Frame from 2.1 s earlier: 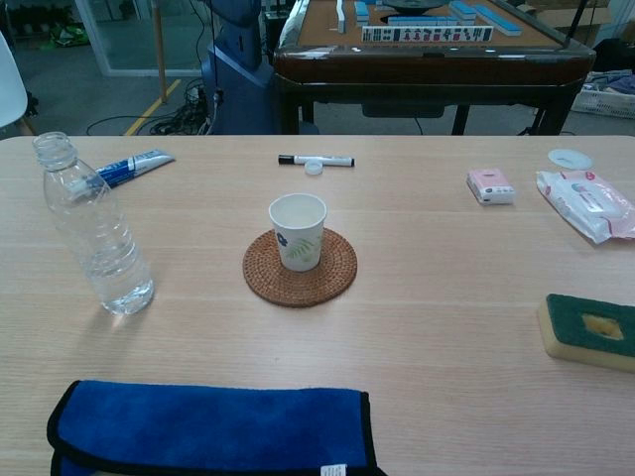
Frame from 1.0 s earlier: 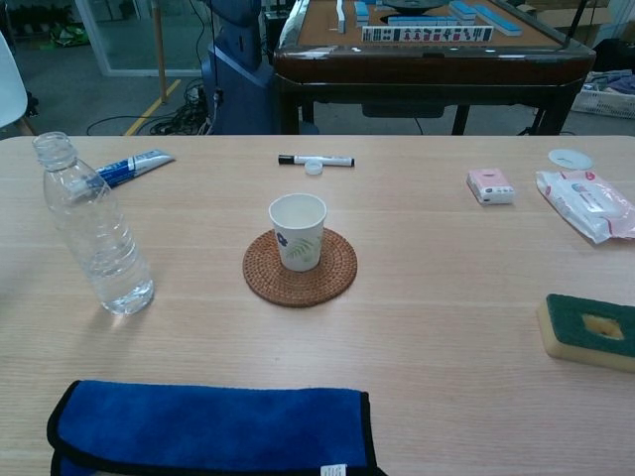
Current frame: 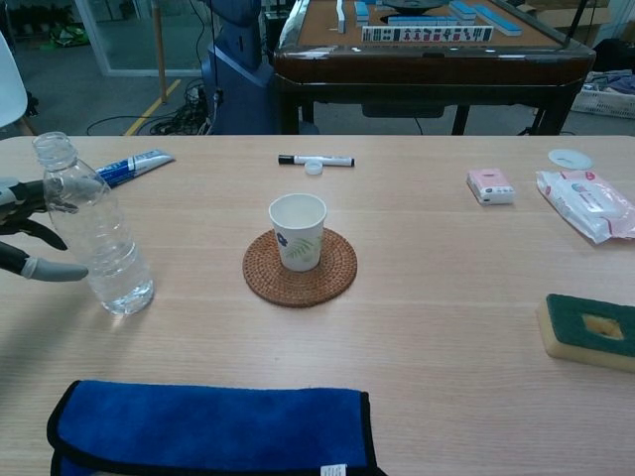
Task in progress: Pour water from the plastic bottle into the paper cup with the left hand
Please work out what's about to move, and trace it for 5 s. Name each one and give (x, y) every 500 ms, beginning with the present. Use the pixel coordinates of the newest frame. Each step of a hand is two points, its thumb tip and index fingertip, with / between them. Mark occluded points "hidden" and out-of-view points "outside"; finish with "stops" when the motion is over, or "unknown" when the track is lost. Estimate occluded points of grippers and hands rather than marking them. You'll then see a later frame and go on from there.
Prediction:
clear plastic bottle: (96, 228) (108, 227) (119, 227) (121, 227) (121, 229) (123, 233) (128, 232) (136, 225) (148, 211) (157, 196) (165, 199)
left robot hand: (86, 272)/(99, 184) (120, 270)/(125, 186) (141, 268)/(140, 189) (149, 267)/(144, 198) (154, 266)/(155, 226) (162, 263)/(159, 233) (167, 262)/(162, 232) (173, 259)/(166, 227) (179, 250)/(172, 216) (184, 236)/(177, 203) (183, 237)/(179, 200)

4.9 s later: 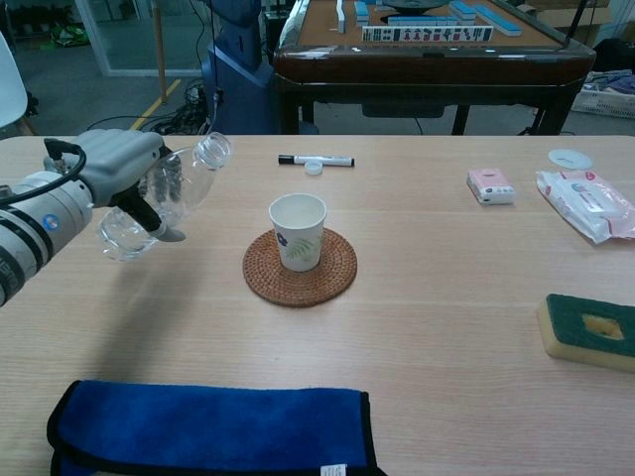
clear plastic bottle: (165, 198) (167, 202) (168, 203) (170, 202) (172, 201) (176, 196) (176, 193) (176, 189) (178, 187) (182, 185) (183, 183)
left robot hand: (185, 237)/(180, 200) (176, 238)/(177, 198) (177, 238)/(177, 197) (177, 239)/(178, 197) (179, 237)/(181, 195) (182, 232)/(186, 190) (181, 230)/(188, 187) (179, 227)/(189, 184) (179, 224)/(191, 182) (180, 222)/(195, 180) (180, 220)/(196, 178)

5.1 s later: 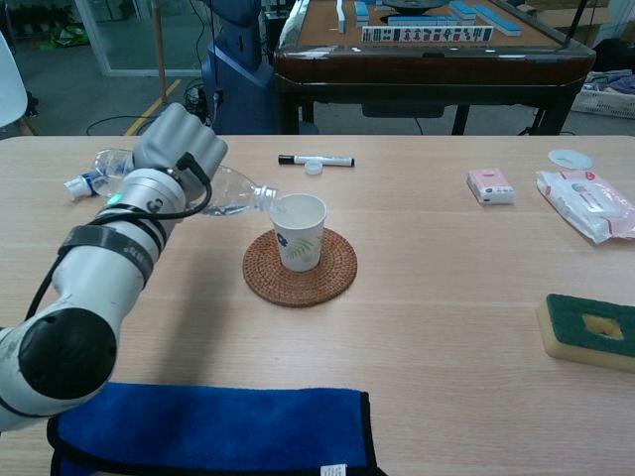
clear plastic bottle: (184, 182) (184, 182) (183, 186) (189, 193) (192, 184) (158, 179) (122, 177) (97, 185) (82, 192) (80, 202) (88, 198)
left robot hand: (180, 219)/(196, 178) (180, 219)/(197, 177) (182, 223)/(195, 179) (193, 230)/(198, 186) (199, 220)/(198, 178) (183, 212)/(173, 172) (162, 206)/(146, 168) (141, 207)/(120, 170) (128, 210)/(105, 176) (124, 220)/(99, 182) (124, 226)/(95, 174)

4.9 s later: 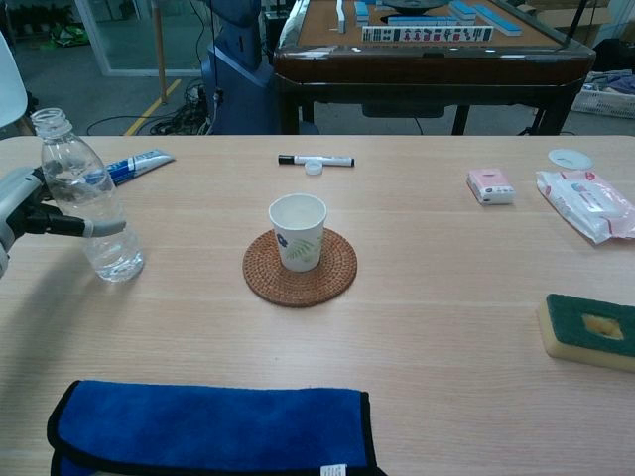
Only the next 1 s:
left robot hand: (125, 225)/(97, 176) (119, 232)/(86, 167) (35, 252)/(25, 172)

